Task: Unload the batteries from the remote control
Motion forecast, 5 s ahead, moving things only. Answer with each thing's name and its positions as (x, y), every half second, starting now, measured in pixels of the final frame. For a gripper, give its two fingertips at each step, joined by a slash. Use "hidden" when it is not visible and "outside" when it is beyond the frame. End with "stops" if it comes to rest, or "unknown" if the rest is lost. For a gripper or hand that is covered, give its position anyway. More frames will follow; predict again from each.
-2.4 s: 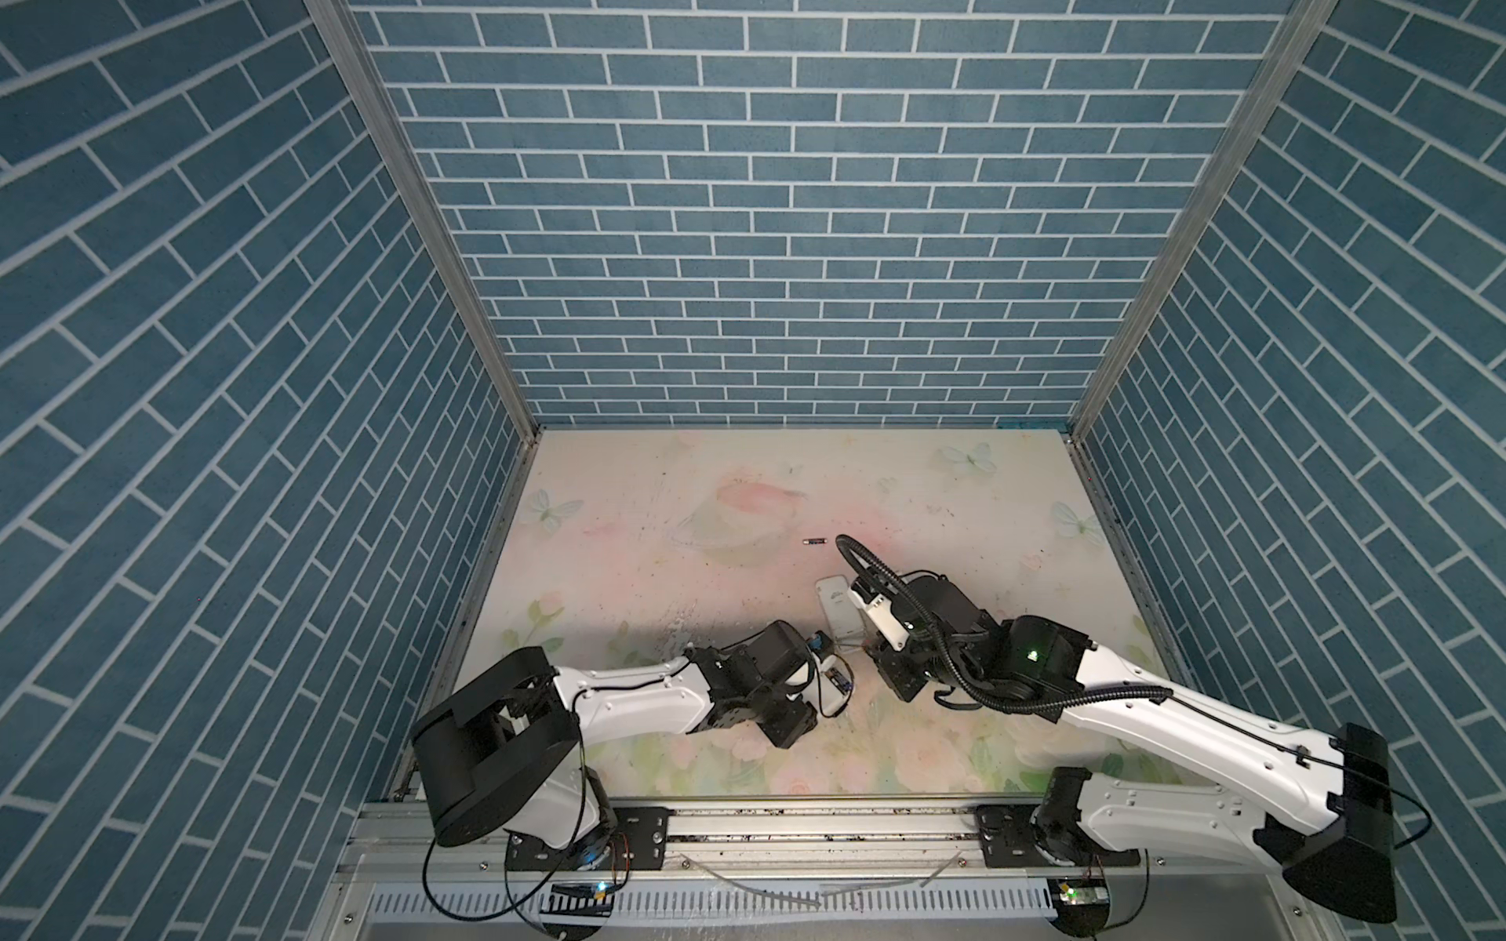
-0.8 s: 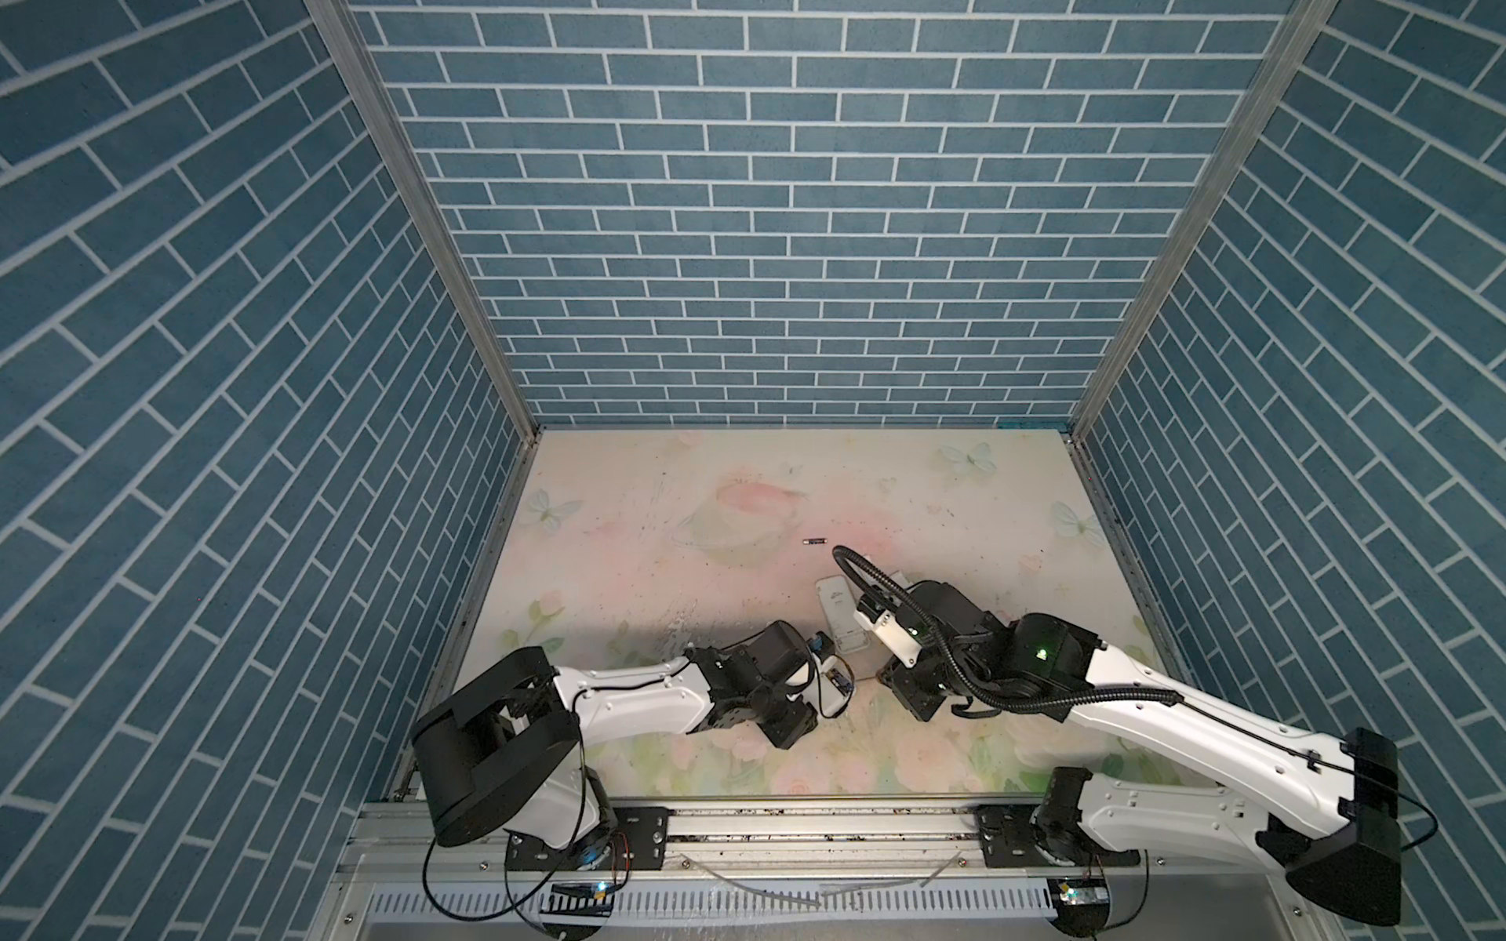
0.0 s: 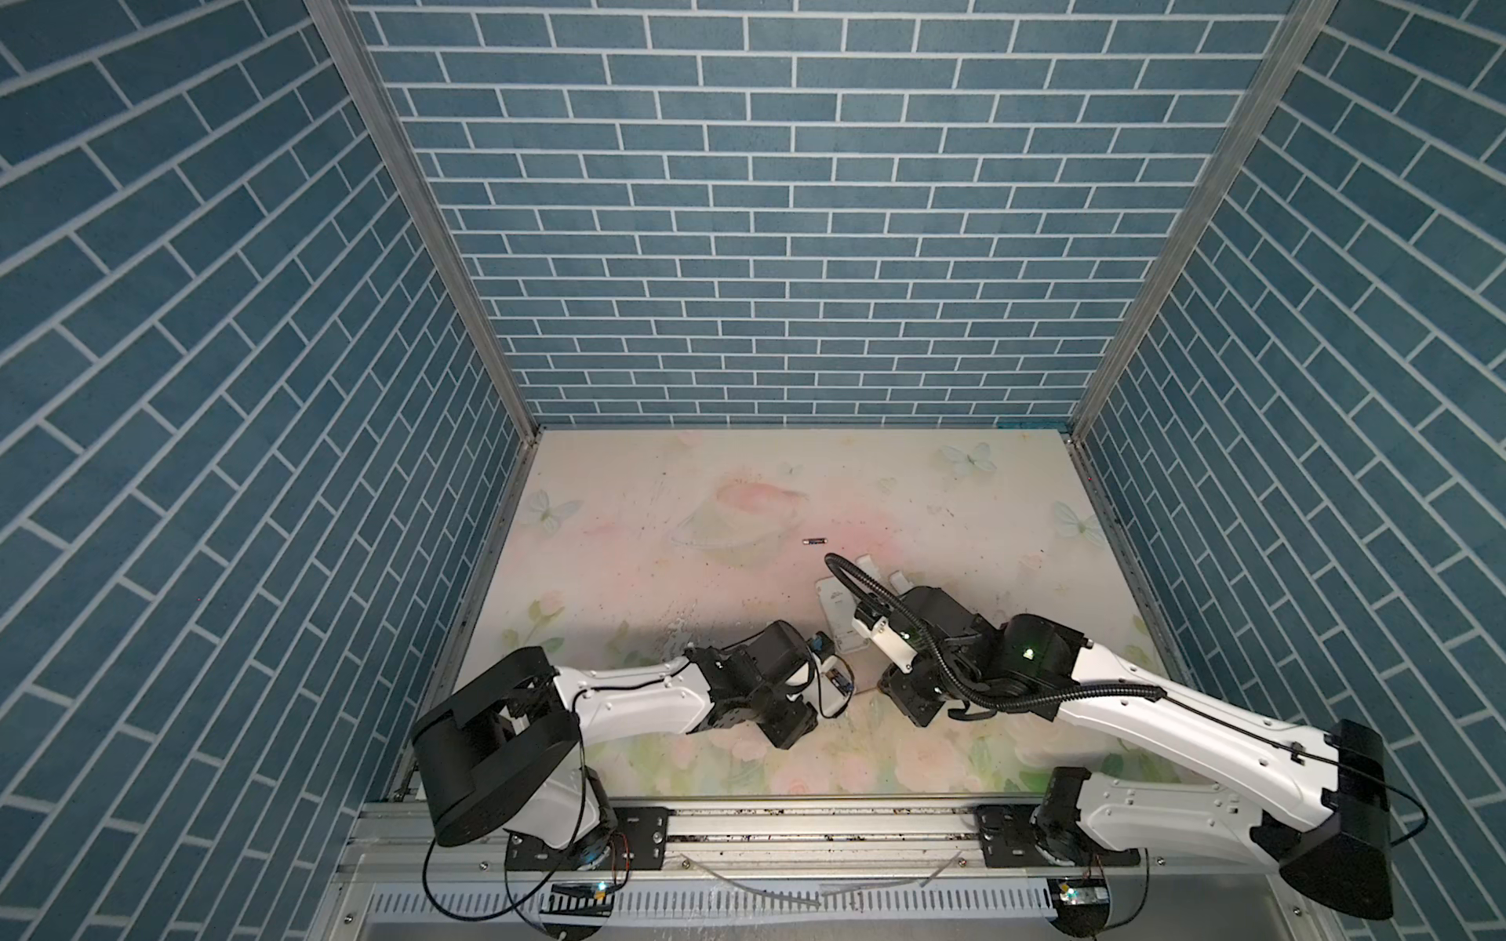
orange-handled screwdriver: (882, 689) (880, 689) (880, 689) (880, 685) (879, 678) (876, 668) (876, 667) (882, 682) (880, 684) (876, 675) (885, 646)
robot's right gripper: (881, 687)/(891, 676) (880, 686)/(890, 674) (881, 684)/(891, 673) (882, 684)/(892, 672) (879, 679)/(889, 668) (877, 673)/(888, 662) (878, 671)/(888, 659) (882, 682)/(891, 670) (879, 681)/(889, 669) (874, 674)/(884, 662) (883, 644)/(894, 634)

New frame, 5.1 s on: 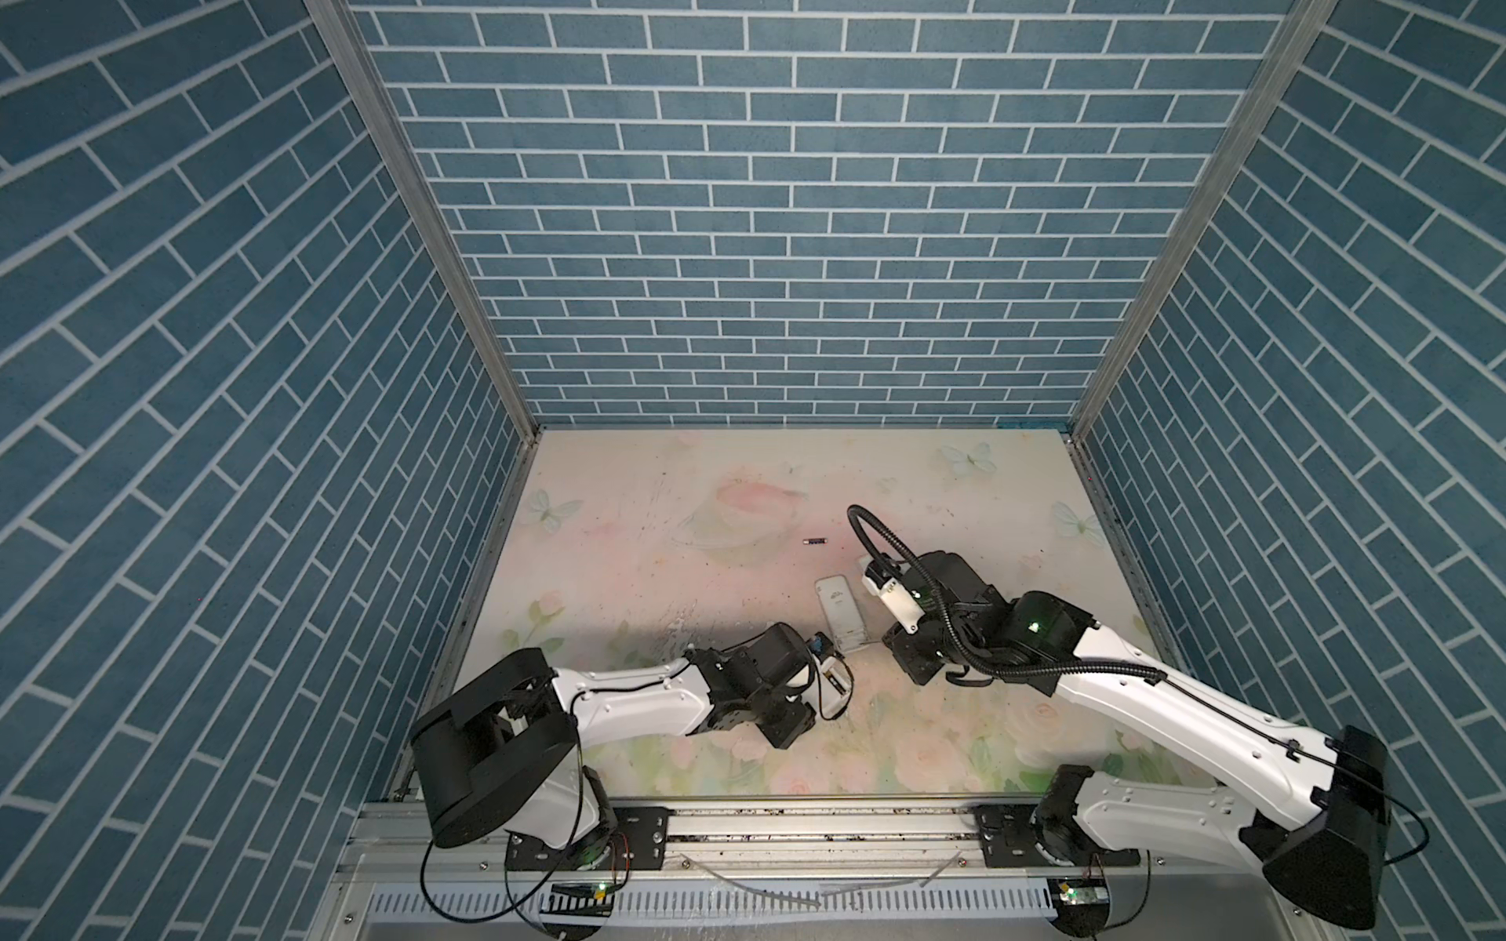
white remote control: (817, 689) (804, 679) (793, 678) (775, 698) (769, 713) hidden hidden hidden hidden hidden hidden
robot's left gripper: (790, 701)/(811, 726) (785, 680)/(814, 713) (775, 682)/(805, 716) (758, 682)/(790, 716) stops
robot's right gripper: (885, 641)/(896, 631) (895, 632)/(906, 621) (900, 626)/(912, 616) (881, 629)/(893, 620) (866, 616)/(879, 615) (864, 632)/(877, 637) (869, 635)/(882, 642) (857, 622)/(869, 630) (848, 623)/(860, 630) (854, 626)/(865, 633) (855, 641)/(867, 648)

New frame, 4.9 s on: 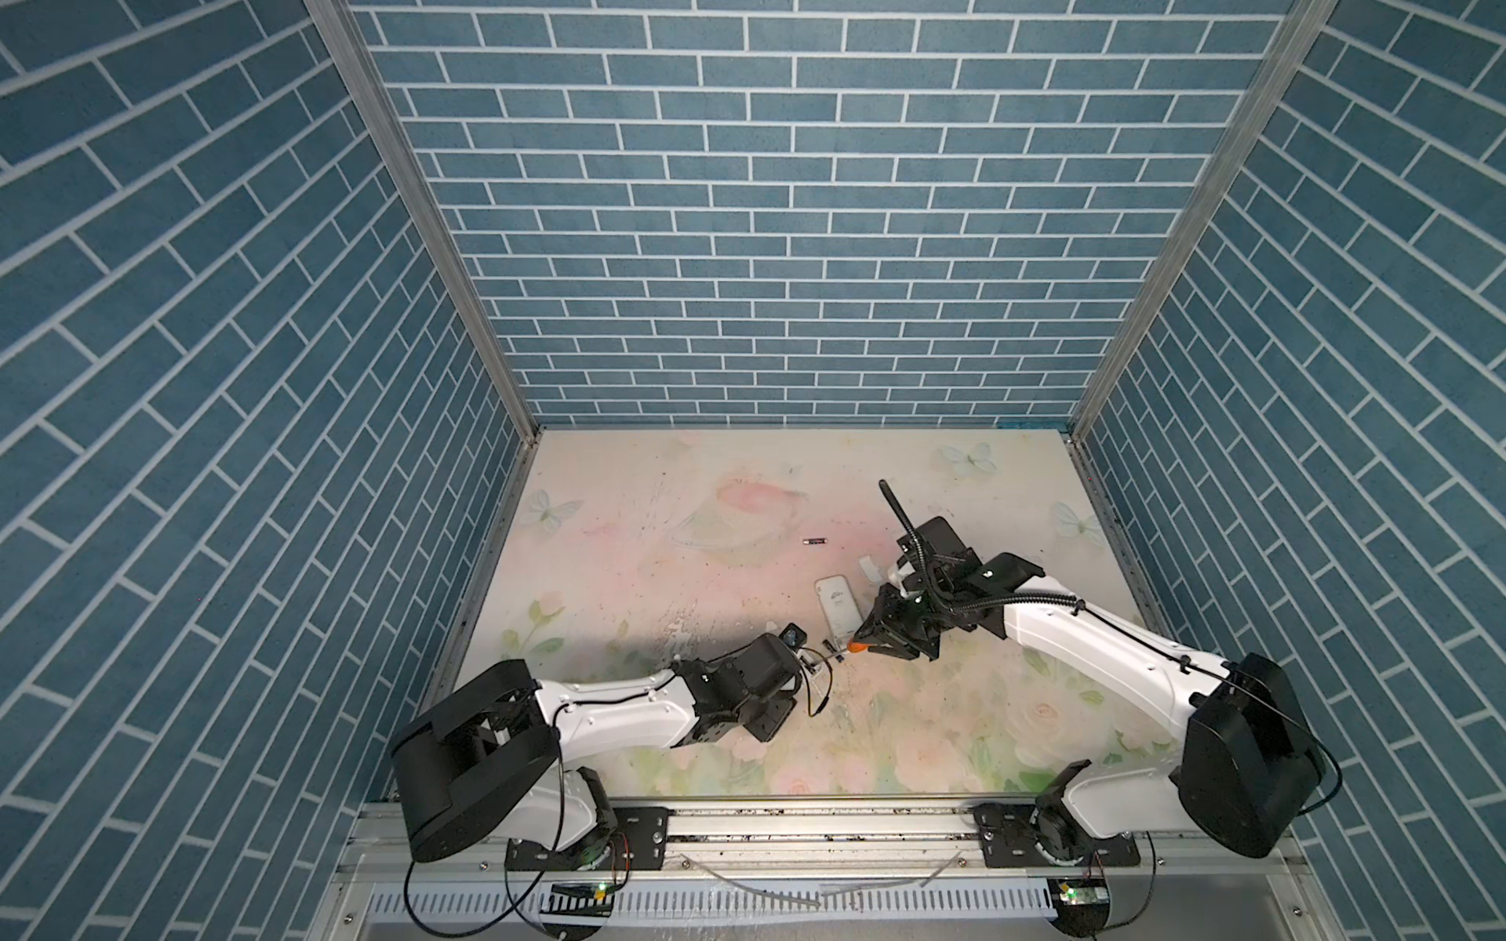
orange-handled screwdriver: (866, 647) (869, 649) (872, 646) (876, 640) (880, 635) stops
robot's left gripper: (758, 682)/(786, 706) (762, 682)/(789, 705) (765, 681)/(792, 704) (770, 677)/(796, 702) (775, 678)/(799, 703) (782, 686)/(804, 713) stops
robot's right gripper: (855, 640)/(867, 647) (857, 641)/(868, 649) (860, 641)/(870, 649) (868, 633)/(878, 640) (877, 628)/(886, 635) (887, 617)/(896, 624) (893, 621)/(902, 628) (888, 626)/(897, 633) stops

